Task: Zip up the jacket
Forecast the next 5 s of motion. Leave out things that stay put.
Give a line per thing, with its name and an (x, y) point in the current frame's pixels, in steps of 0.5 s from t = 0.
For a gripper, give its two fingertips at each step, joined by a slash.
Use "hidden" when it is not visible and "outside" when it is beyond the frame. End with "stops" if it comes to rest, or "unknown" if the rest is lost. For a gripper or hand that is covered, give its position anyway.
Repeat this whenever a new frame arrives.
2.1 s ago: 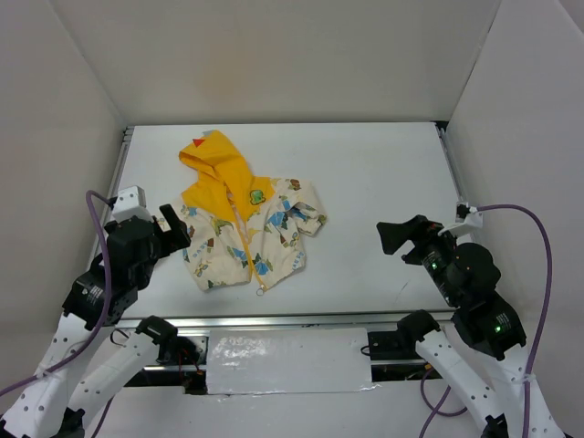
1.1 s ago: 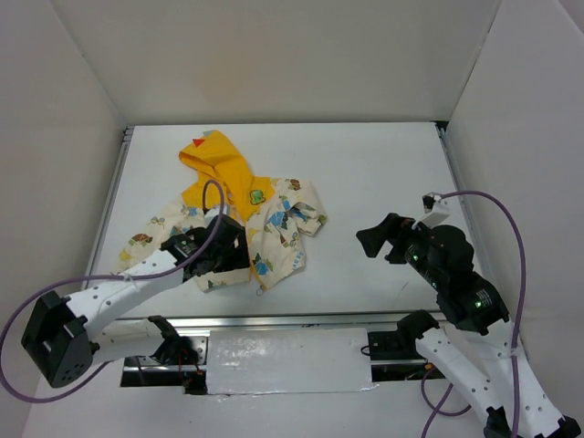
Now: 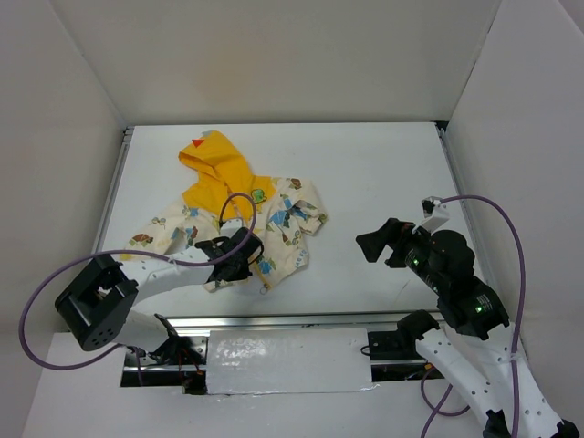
robot's left gripper: (241, 272)/(242, 272) (242, 264)/(242, 264) (244, 263)/(244, 263) (248, 261)/(248, 261) (242, 265)/(257, 260) (250, 267)/(257, 265) (255, 267)/(255, 267) (242, 269)/(242, 269) stops
robot's right gripper: (358, 236)/(384, 238) (336, 239)/(358, 238) (276, 266)/(290, 264) (245, 244)/(251, 244) (248, 246)/(248, 246) (251, 244)/(251, 244) (249, 246)/(256, 246) (284, 259)/(297, 253) (287, 284)/(299, 275) (286, 286)/(297, 277) (284, 282)/(284, 282)

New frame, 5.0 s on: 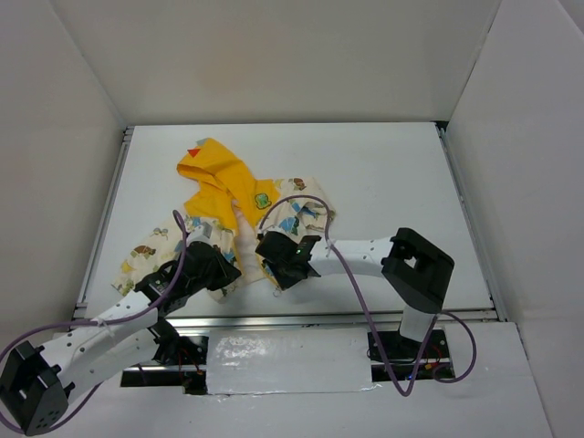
robot's left gripper: (239, 271)/(239, 271) (238, 244)/(238, 244) (248, 243)/(248, 243) (249, 246)/(249, 246) (249, 246)/(249, 246) (249, 249)/(249, 249) (249, 248)/(249, 248) (251, 249)/(251, 249) (256, 255)/(256, 255) (258, 261)/(258, 261) (261, 269)/(261, 269)
robot's right gripper: (285, 283)/(285, 283) (262, 246)/(262, 246) (265, 248)/(265, 248) (266, 247)/(266, 247) (266, 248)/(266, 248) (266, 249)/(266, 249) (265, 248)/(265, 248) (265, 247)/(265, 247) (267, 249)/(267, 249) (268, 254)/(268, 254) (270, 262)/(273, 260)

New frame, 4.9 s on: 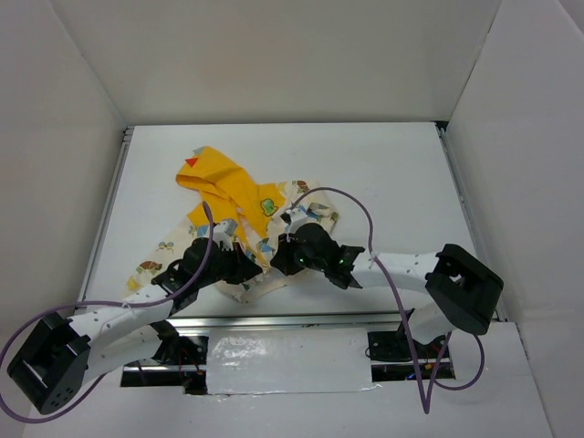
robot's right gripper: (272, 261)/(272, 261) (261, 257)/(274, 252) (269, 264)/(282, 260) (267, 282)/(277, 281) (264, 282)/(271, 282) (267, 282)/(271, 282) (270, 281)/(271, 281) (269, 279)/(269, 279) (266, 273)/(266, 273) (268, 266)/(268, 266) (264, 251)/(264, 251)

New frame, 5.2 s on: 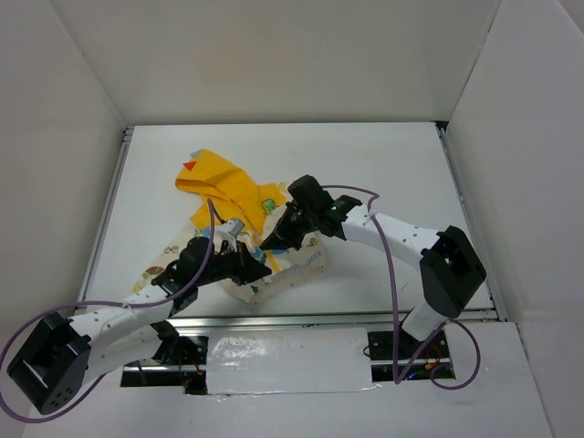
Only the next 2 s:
cream printed jacket with yellow hood: (240, 232) (259, 228) (316, 216) (359, 198) (375, 186)
robot's left gripper: (271, 270)/(271, 270) (271, 268)/(271, 268) (279, 253)/(279, 253) (264, 264)/(286, 269) (214, 219)/(243, 212)
robot's right gripper: (262, 246)/(262, 246) (264, 182)/(264, 182) (357, 170)/(357, 170) (398, 138)/(398, 141) (362, 124)/(383, 139)

